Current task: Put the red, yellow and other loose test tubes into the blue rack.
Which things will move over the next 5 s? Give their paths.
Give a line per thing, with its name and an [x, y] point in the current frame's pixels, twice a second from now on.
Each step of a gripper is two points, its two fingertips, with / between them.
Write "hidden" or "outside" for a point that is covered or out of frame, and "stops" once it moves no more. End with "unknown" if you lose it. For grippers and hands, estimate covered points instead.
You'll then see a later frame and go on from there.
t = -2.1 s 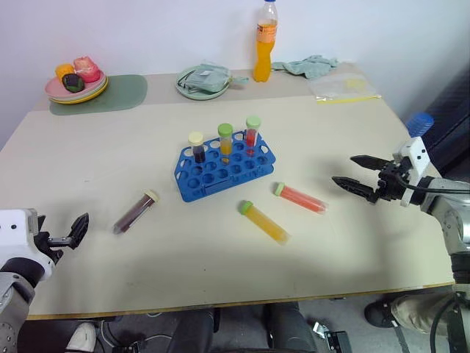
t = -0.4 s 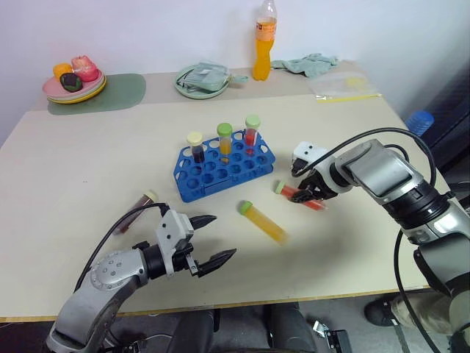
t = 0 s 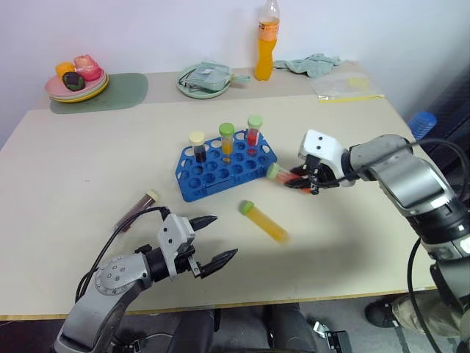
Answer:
red test tube with green cap: [292, 180] [278, 130] [267, 135] [263, 136] [259, 137] [260, 138] [259, 138] [258, 138] [259, 138] [258, 140] [257, 142]
left gripper: [218, 217]/[238, 249] [189, 172]/[217, 190] [196, 168]/[223, 188] [193, 174]/[221, 192] [192, 178]/[220, 195] [193, 178]/[221, 195] [197, 181]/[223, 197] stops
right gripper: [284, 184]/[290, 171] [269, 126]/[286, 125] [260, 131]/[275, 131] [256, 133]/[270, 130] [251, 135]/[268, 129] [248, 139]/[276, 129] [246, 145]/[268, 135] [249, 146]/[263, 140] [250, 146]/[265, 140] [250, 150]/[264, 143] [250, 153]/[263, 147]

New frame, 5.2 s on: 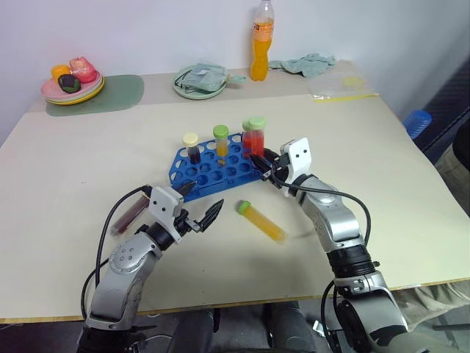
red test tube with green cap: [257, 143] [259, 150] [260, 155] [260, 155] stops
yellow test tube with green cap: [264, 222] [264, 222] [264, 222] [264, 222] [264, 222] [251, 197] [232, 163] [226, 149] [225, 153] [231, 163] [228, 163]
left gripper: [197, 182]/[224, 199] [197, 180]/[224, 199] [189, 178]/[217, 197] [185, 197]/[208, 223] [201, 224]/[217, 256] [196, 223]/[215, 253] [181, 201]/[206, 222] [175, 185]/[203, 200] [179, 185]/[207, 201] [151, 173]/[177, 188] [135, 201]/[149, 208]
right gripper: [250, 154]/[263, 148] [244, 159]/[266, 146] [261, 176]/[283, 157] [258, 208]/[275, 189] [248, 221]/[264, 209] [240, 198]/[252, 187] [223, 161]/[236, 153] [218, 145]/[231, 139] [217, 152]/[231, 146] [203, 146]/[231, 121] [231, 217]/[239, 179]

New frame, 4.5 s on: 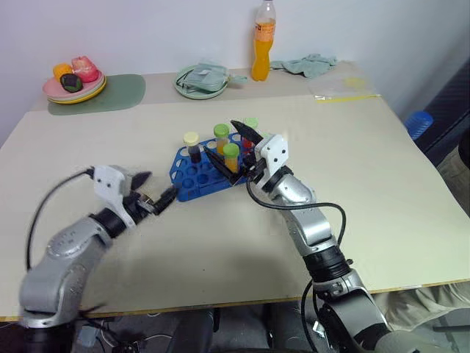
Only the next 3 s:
dark test tube with cream cap: [136, 212] [128, 212] [129, 210] [104, 153] [175, 158] [207, 161] [207, 168]
left gripper: [151, 173]/[177, 188] [135, 201]/[149, 208] [140, 198]/[148, 206] [105, 146]/[122, 147] [170, 147]/[186, 149] [199, 148]/[215, 151] [193, 149]/[221, 158]
right gripper: [203, 146]/[231, 121] [231, 217]/[239, 179] [232, 228]/[238, 189] [234, 224]/[241, 188] [235, 219]/[246, 186] stops

